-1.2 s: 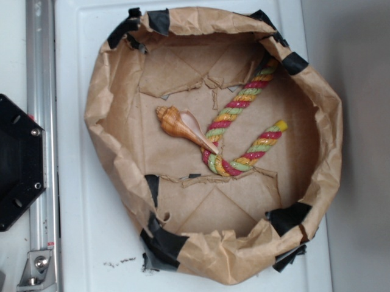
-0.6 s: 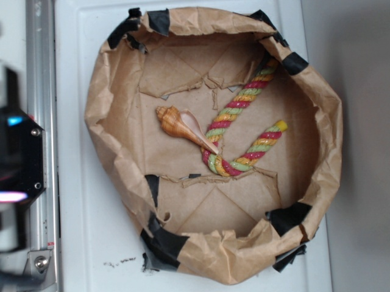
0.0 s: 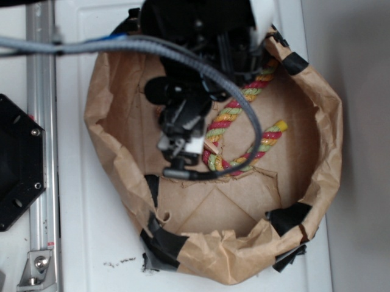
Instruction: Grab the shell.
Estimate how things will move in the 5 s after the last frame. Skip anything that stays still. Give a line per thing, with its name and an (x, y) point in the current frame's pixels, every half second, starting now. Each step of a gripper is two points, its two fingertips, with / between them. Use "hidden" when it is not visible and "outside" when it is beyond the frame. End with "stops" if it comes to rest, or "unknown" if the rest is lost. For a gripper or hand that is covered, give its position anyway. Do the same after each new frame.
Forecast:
orange spiral seashell: (183, 127) (183, 127) (191, 130) (188, 129) (185, 128) (183, 128) (183, 128) (189, 128) (205, 128) (213, 128) (218, 128)
multicolored twisted rope: (242, 124) (242, 124) (250, 123) stops
black robot gripper: (189, 102)/(204, 55) (186, 132)/(206, 88) (211, 148)/(228, 107) (200, 147)/(216, 107) (189, 146)/(204, 106) (178, 145)/(192, 106) (176, 143)/(189, 110) (180, 141)/(191, 115) (195, 142)/(204, 114) (202, 143)/(210, 114) (206, 144)/(214, 113)

